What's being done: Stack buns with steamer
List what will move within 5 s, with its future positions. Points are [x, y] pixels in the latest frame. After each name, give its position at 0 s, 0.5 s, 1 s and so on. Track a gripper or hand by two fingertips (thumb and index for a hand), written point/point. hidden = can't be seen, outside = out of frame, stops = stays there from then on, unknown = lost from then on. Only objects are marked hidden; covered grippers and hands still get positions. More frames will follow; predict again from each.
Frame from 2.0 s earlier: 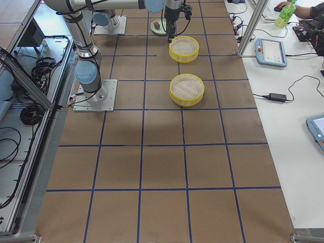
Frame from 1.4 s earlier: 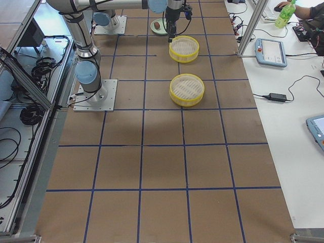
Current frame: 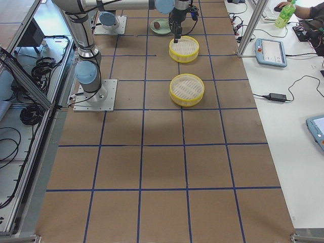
yellow steamer basket: [187, 90] [187, 90] [187, 90] [187, 90] [187, 90] [187, 90] [187, 90] [187, 90] [189, 88] [191, 87] [193, 71]
robot's left gripper: [170, 21]/[170, 26] [168, 23]/[168, 24] [173, 17]/[173, 17] [180, 20]/[181, 20] [180, 34]/[181, 36] [180, 34]/[183, 38] [175, 23]/[177, 29] [162, 20]/[162, 27] [155, 22]/[154, 27] [156, 24]/[155, 26] [164, 17]/[164, 18]
robot's right gripper: [173, 33]/[175, 43] [174, 35]/[176, 45] [177, 36]/[178, 46] [179, 34]/[181, 44] [185, 45]/[186, 56] [191, 70]/[194, 82] [194, 89]/[198, 101] [192, 94]/[194, 106] [191, 98]/[192, 105] [193, 99]/[193, 100] [196, 84]/[196, 85]

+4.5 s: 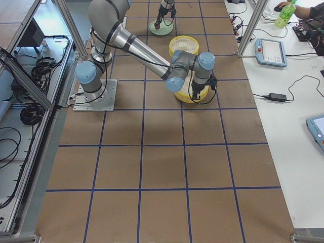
yellow steamer basket: [191, 87] [193, 70] [195, 54] [193, 48] [189, 45] [186, 43] stops
brown bun: [157, 26] hidden hidden hidden hidden hidden hidden hidden hidden hidden [186, 36]
robot's left gripper: [156, 24]/[156, 26] [164, 17]/[164, 17] [171, 1]/[171, 1] outside outside outside outside outside outside [174, 1]/[174, 1] [185, 28]/[185, 28]
robot's right gripper: [194, 98]/[194, 100] [196, 83]/[196, 84] [194, 62]/[194, 63] [189, 53]/[189, 54] [184, 48]/[184, 49] [181, 50]/[180, 51] [180, 50]/[180, 51] [188, 46]/[185, 52] [187, 44]/[186, 54] [174, 33]/[173, 44] [171, 27]/[171, 39]

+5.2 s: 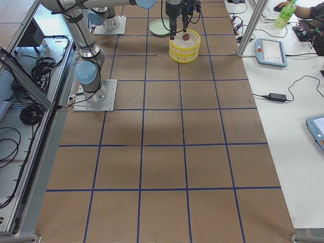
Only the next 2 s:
brown bun: [186, 36] [194, 39] stops
person's hand: [280, 9]/[275, 7] [280, 9]/[275, 7] [280, 9]/[275, 7] [289, 10]/[286, 8] [302, 12]/[300, 9]
robot's left gripper: [185, 30]/[185, 31] [181, 15]/[182, 21] outside/[171, 1] outside outside

